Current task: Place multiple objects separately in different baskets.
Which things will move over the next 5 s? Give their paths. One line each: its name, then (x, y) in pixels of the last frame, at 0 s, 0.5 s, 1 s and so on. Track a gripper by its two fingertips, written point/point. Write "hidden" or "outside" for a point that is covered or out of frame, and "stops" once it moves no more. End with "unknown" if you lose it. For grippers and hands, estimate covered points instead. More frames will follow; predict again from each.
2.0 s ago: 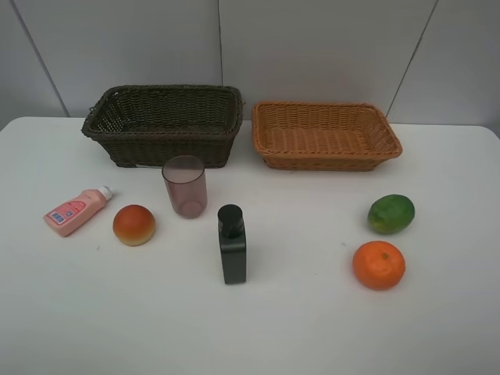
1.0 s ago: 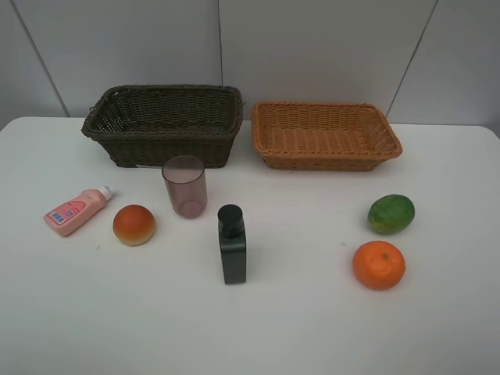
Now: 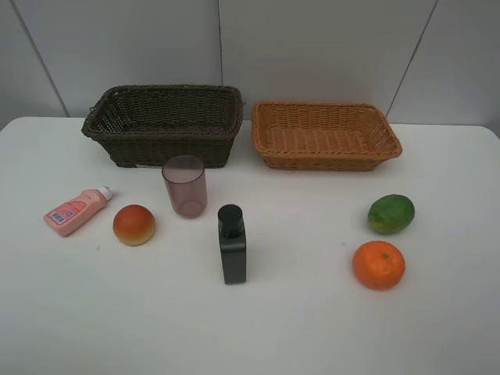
green mango: (391, 214) (391, 214) (391, 214) (391, 214) (391, 214) (391, 214) (390, 214) (389, 214) (387, 215) (377, 175) (360, 125)
right gripper: outside (420, 187)/(485, 190) (379, 186)/(443, 190) (370, 187)/(435, 198) (364, 193)/(426, 206) (364, 198)/(424, 211) (360, 210)/(418, 224) (361, 213)/(413, 226) (362, 216)/(408, 228) (352, 180)/(398, 185) (335, 134)/(380, 131)

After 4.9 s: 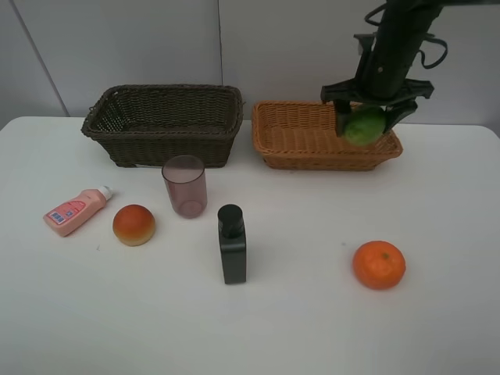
green mango: (365, 126) (332, 119) (319, 129) stops
right gripper: (340, 135)/(385, 133) (311, 127)/(350, 124) (299, 133)/(341, 131) (302, 124)/(349, 121) (320, 140)/(371, 139) (347, 189)/(408, 183) (354, 221)/(421, 216) (357, 237)/(424, 238) (353, 246)/(419, 248) (348, 245)/(412, 249) (346, 252)/(410, 256)

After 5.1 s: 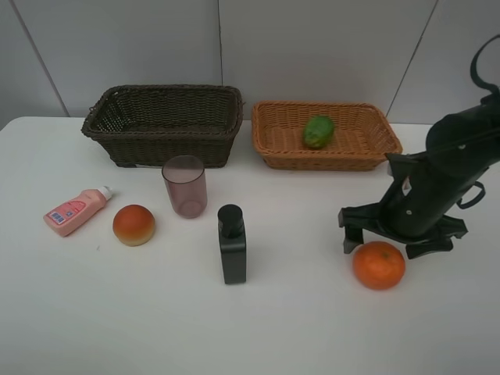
orange: (379, 265) (379, 266) (383, 266) (384, 266) (381, 249) (358, 171) (359, 125) (358, 119) (350, 131) stops
right gripper: (346, 253)/(409, 258) (347, 268)/(409, 272) (351, 272)/(410, 272) (353, 273)/(410, 273) (349, 260)/(405, 256) (331, 183)/(381, 180) (334, 133)/(382, 129) (334, 125)/(377, 123) (330, 130)/(374, 131) (315, 132)/(364, 133) (284, 140)/(343, 136)

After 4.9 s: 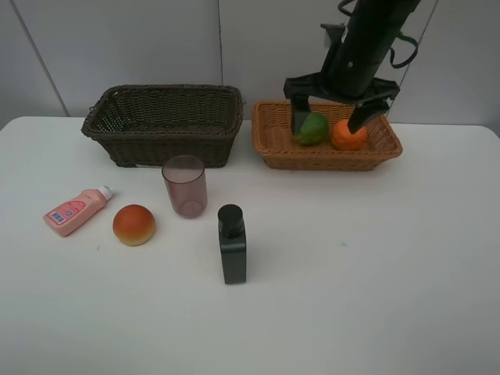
black bottle: (232, 245) (232, 245) (232, 245) (232, 245) (232, 245) (232, 245) (234, 245) (235, 243) (232, 173) (227, 90) (222, 100)
right gripper: (295, 134)/(352, 132) (228, 173)/(296, 160) (202, 185)/(279, 177) (190, 217)/(265, 207) (190, 241)/(262, 231) (200, 253)/(262, 243) (215, 253)/(253, 246) (219, 250)/(251, 245) (217, 176)/(248, 172) (214, 89)/(243, 86) (209, 99)/(235, 99)

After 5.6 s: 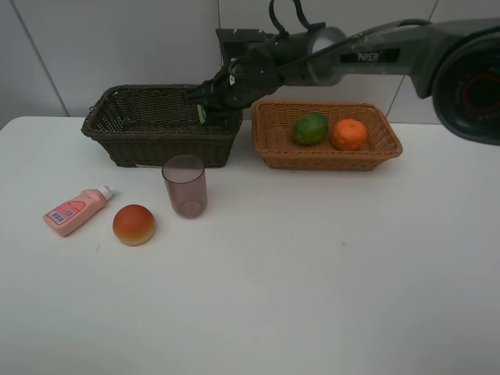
black bottle: (216, 112) (214, 120) (212, 124) stops
right gripper: (204, 112)/(224, 114) (200, 111)/(230, 113) (200, 97)/(241, 95) (249, 103)/(294, 104) (372, 136)/(419, 135) (488, 127)/(498, 128) outside outside outside outside outside

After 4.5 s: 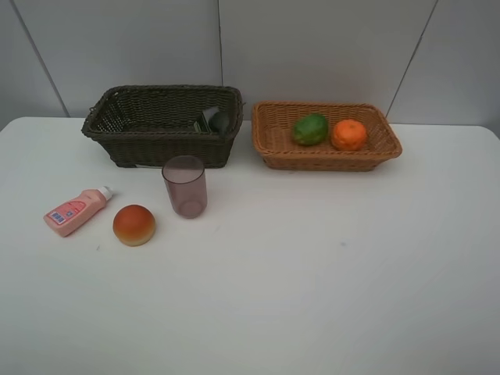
left gripper: outside outside outside outside outside outside outside (191, 185)/(184, 154) (193, 201)/(186, 167) (191, 209)/(186, 175) (192, 214)/(187, 180)

